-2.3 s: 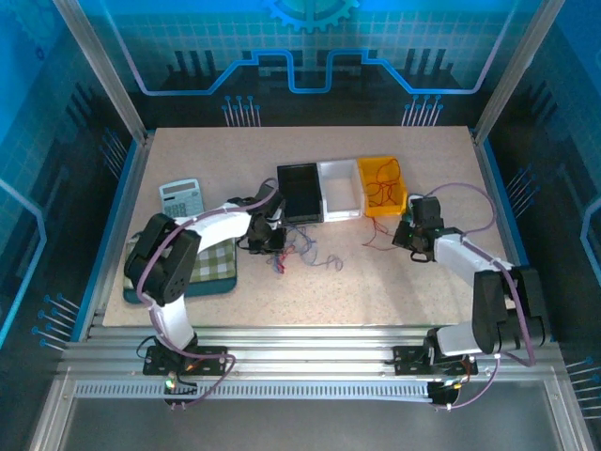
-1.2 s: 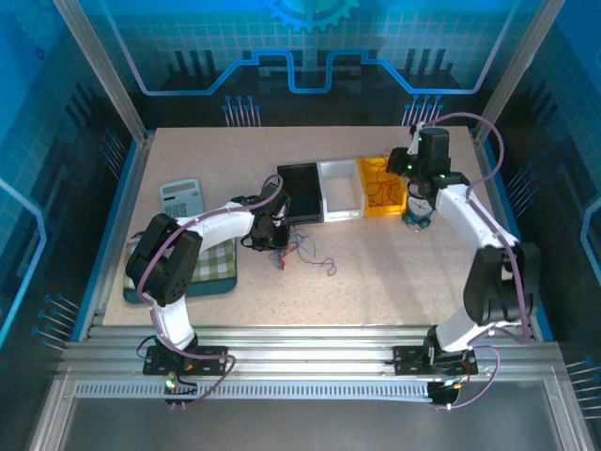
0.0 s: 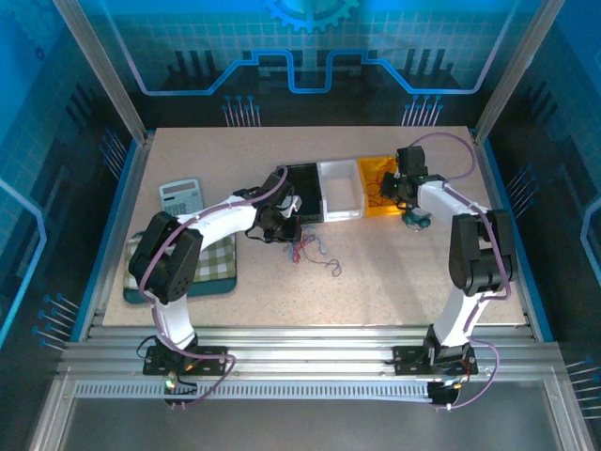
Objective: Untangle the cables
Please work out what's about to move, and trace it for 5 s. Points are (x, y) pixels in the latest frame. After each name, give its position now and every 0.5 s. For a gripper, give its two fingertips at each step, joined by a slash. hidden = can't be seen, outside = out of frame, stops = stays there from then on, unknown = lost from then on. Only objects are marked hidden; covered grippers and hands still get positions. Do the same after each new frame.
robot's left gripper: (297, 239)/(298, 239) (301, 241)/(301, 241) (302, 244)/(303, 244) (301, 244)/(302, 244) (301, 243)/(301, 243) (300, 243)/(301, 243) (299, 242)/(299, 242) (287, 240)/(297, 239) stops
robot's right gripper: (386, 188)/(390, 189) (383, 179)/(397, 182) (312, 250)/(320, 245) (307, 257)/(313, 254) (311, 255)/(317, 254) (306, 246)/(311, 245) (303, 245)/(308, 244) (301, 242)/(306, 241) (305, 240)/(310, 239) (311, 243)/(316, 242) (302, 237)/(308, 236)

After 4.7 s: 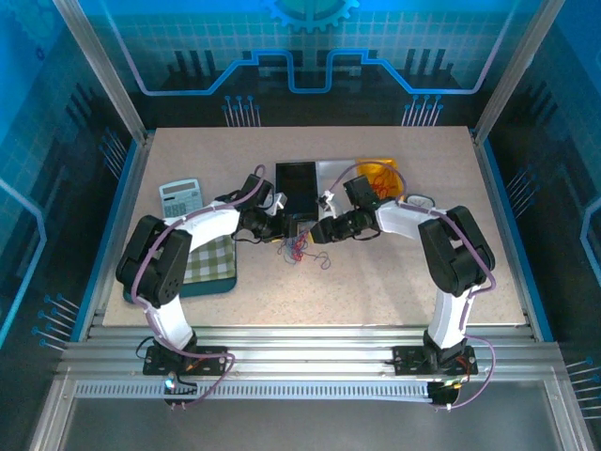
red cable: (300, 248) (300, 250) (299, 250) (300, 250) (304, 248) (338, 239) (374, 228) (396, 218) (400, 208) (392, 198) (385, 188)
blue cable: (292, 248) (292, 248) (292, 248) (293, 249) (294, 248) (305, 244) (304, 244) (290, 247) (287, 248) (291, 247) (295, 246)
blue cable: (297, 240) (297, 240) (297, 240) (297, 240) (296, 238) (296, 236) (291, 235) (282, 234) (282, 234) (286, 234) (291, 235)
purple cable: (316, 256) (315, 256) (315, 256) (315, 254) (318, 247) (319, 235) (312, 232) (304, 235) (303, 236) (306, 236) (309, 236)
purple cable: (286, 245) (286, 245) (286, 245) (287, 246) (288, 246) (285, 244) (278, 242) (268, 240) (268, 239) (275, 239) (282, 238)
robot's left gripper: (285, 236)/(296, 234) (286, 237)/(294, 235) (286, 237)/(294, 235) (286, 238)/(294, 237) (289, 242)/(289, 242) (276, 242)/(276, 242) (271, 241)/(271, 241) (250, 241)/(250, 241) (269, 236)/(269, 236) (278, 230)/(278, 230) (280, 230)/(281, 230)
robot's right gripper: (309, 239)/(315, 238) (303, 240)/(308, 239) (303, 240)/(308, 239) (300, 238)/(305, 237) (294, 231)/(294, 231) (331, 225)/(331, 225) (399, 205)/(399, 205) (423, 203)/(423, 203) (395, 157)/(395, 157) (367, 165)/(380, 170) (299, 245)/(310, 237)

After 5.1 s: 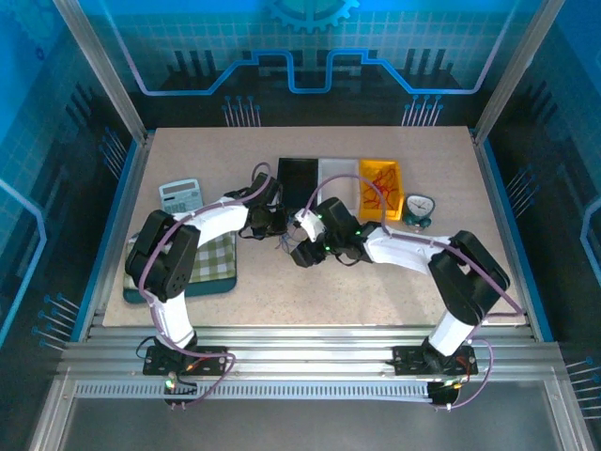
blue cable: (296, 246) (296, 246) (296, 246) (297, 246) (301, 247) (318, 234) (334, 221) (370, 218) (408, 217) (363, 141) (348, 147)
robot's right gripper: (294, 255)/(303, 245) (292, 262)/(299, 252) (291, 262)/(297, 254) (301, 265)/(307, 258) (315, 260)/(315, 260) (341, 227)/(341, 227) (379, 209)/(379, 209) (445, 215)/(445, 215) (409, 187)/(409, 187) (368, 125)/(368, 125) (355, 130)/(355, 130)

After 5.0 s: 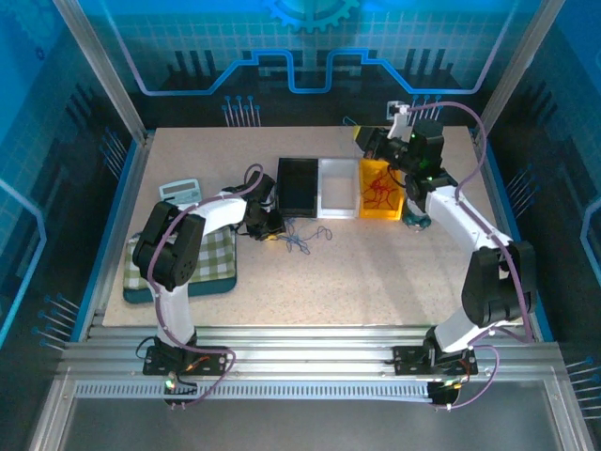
blue cable: (348, 147) (343, 169) (340, 178) (336, 187) stops
blue cable: (296, 238) (296, 238) (296, 238) (296, 238) (296, 238) (296, 238) (296, 238) (296, 237) (296, 235) (298, 212) (324, 195)
robot's right gripper: (355, 129)/(355, 129) (348, 146)/(348, 146) (344, 170)/(344, 170) (338, 179)/(342, 180) (335, 171)/(348, 171) (298, 236)/(308, 230) (297, 233)/(308, 229) (293, 226)/(302, 224) (295, 223)/(295, 222) (304, 200)/(304, 200) (347, 154)/(347, 154)

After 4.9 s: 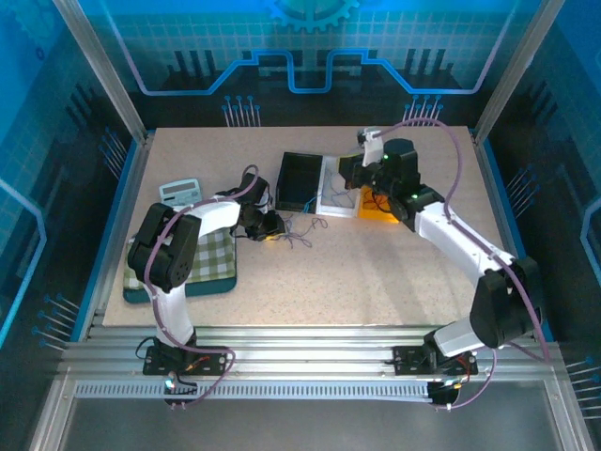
blue cable: (319, 198) (341, 183) (358, 168) (361, 161) (357, 165) (348, 156) (342, 170) (337, 183) (334, 183) (332, 179) (332, 179)
robot's right gripper: (339, 160)/(339, 160) (376, 133)/(376, 133) (411, 108)/(411, 108) (389, 93)/(389, 93) (350, 121)/(350, 121) (353, 96)/(353, 96) (349, 116)/(349, 116) (336, 169)/(336, 169) (333, 171)/(345, 171) (336, 173)/(348, 172) (296, 228)/(304, 223)

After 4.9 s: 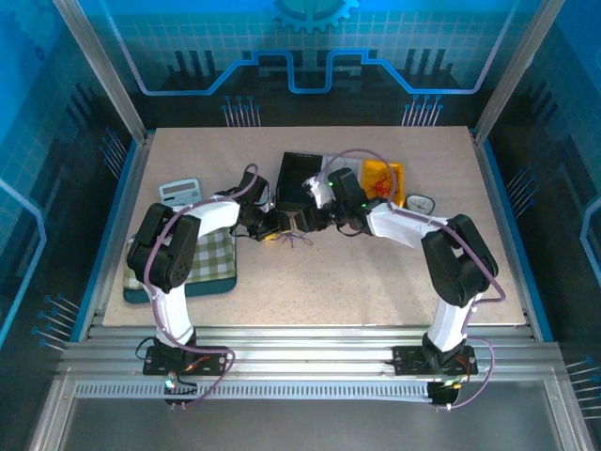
purple cable: (309, 229) (309, 230) (331, 228) (353, 227) (365, 231) (333, 219) stops
robot's left gripper: (275, 235)/(287, 230) (274, 235)/(287, 230) (273, 235)/(281, 231) (273, 234)/(282, 230) (272, 234)/(281, 229) (272, 234)/(281, 229) (273, 233)/(275, 233) (264, 209)/(281, 206) (267, 220)/(293, 219) (266, 225)/(295, 224) (269, 232)/(279, 232)
robot's right gripper: (295, 221)/(304, 216) (301, 237)/(305, 235) (336, 227)/(336, 227) (396, 222)/(396, 222) (439, 219)/(439, 219) (367, 179)/(367, 179) (379, 185)/(379, 185) (377, 189)/(377, 189) (377, 189)/(377, 189) (378, 190)/(378, 190) (378, 195)/(378, 195)

